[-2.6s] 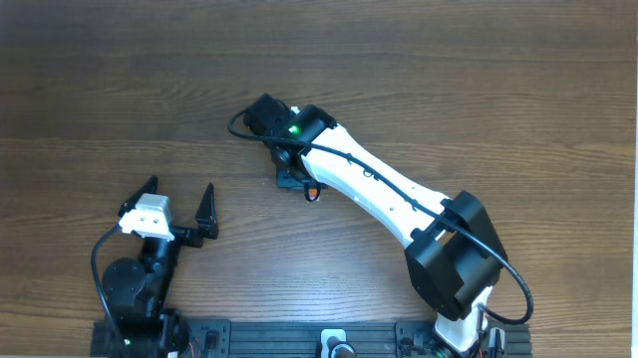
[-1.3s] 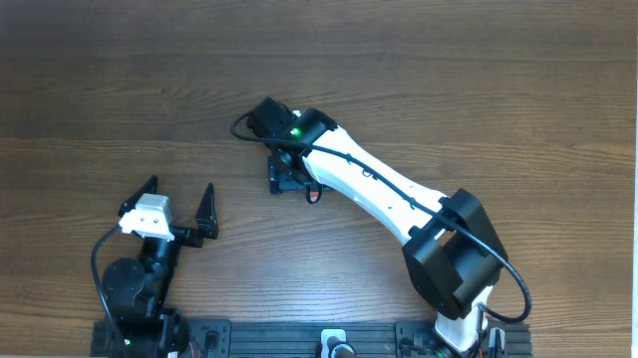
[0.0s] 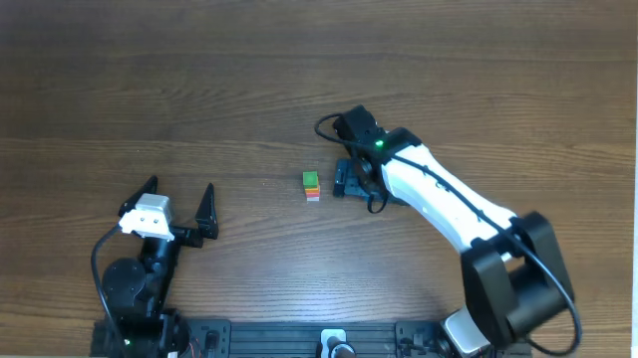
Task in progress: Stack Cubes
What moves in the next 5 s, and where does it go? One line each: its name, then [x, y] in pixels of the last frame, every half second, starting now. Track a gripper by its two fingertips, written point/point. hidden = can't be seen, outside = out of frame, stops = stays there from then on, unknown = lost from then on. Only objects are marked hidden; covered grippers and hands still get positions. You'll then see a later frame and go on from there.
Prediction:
robot's right gripper: [350, 185]/[396, 191] [358, 188]/[392, 192] [367, 189]/[383, 190] [371, 189]/[378, 190] [375, 191]/[381, 191] [350, 156]/[358, 156] [318, 166]/[326, 166] [313, 175]/[320, 175] stops

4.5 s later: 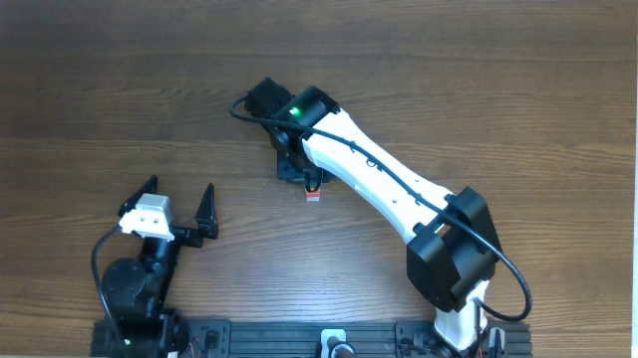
robot's right gripper: [310, 173]/[317, 173] [309, 173]/[316, 172] [307, 173]/[318, 172] [305, 172]/[320, 171] [295, 157]/[343, 158] [385, 104]/[434, 113] [441, 142]/[492, 154] [446, 174]/[501, 178] [446, 176]/[503, 179] [440, 182]/[494, 183] [439, 182]/[494, 183]

